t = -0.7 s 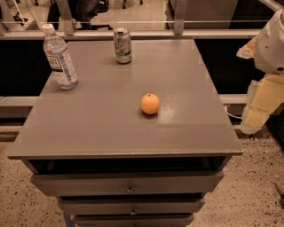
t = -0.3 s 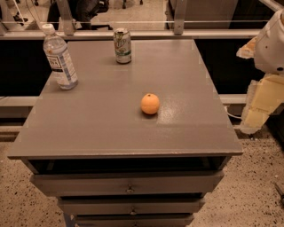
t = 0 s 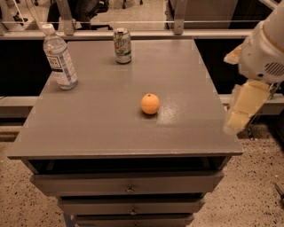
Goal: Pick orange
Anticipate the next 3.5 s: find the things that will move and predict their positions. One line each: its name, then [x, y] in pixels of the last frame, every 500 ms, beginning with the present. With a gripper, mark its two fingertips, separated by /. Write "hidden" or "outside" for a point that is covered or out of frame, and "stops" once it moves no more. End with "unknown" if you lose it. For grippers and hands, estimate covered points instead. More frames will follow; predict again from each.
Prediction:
orange: [150, 104] [150, 104] [150, 104] [150, 104] [150, 104] [151, 100] [154, 90] [157, 83]
robot gripper: [229, 131]/[225, 60] [198, 132]/[200, 70] [176, 133]/[182, 75] [160, 133]/[168, 79] [150, 126]/[156, 87] [146, 115]/[151, 92] [150, 103]/[153, 83] [152, 94]/[155, 78]

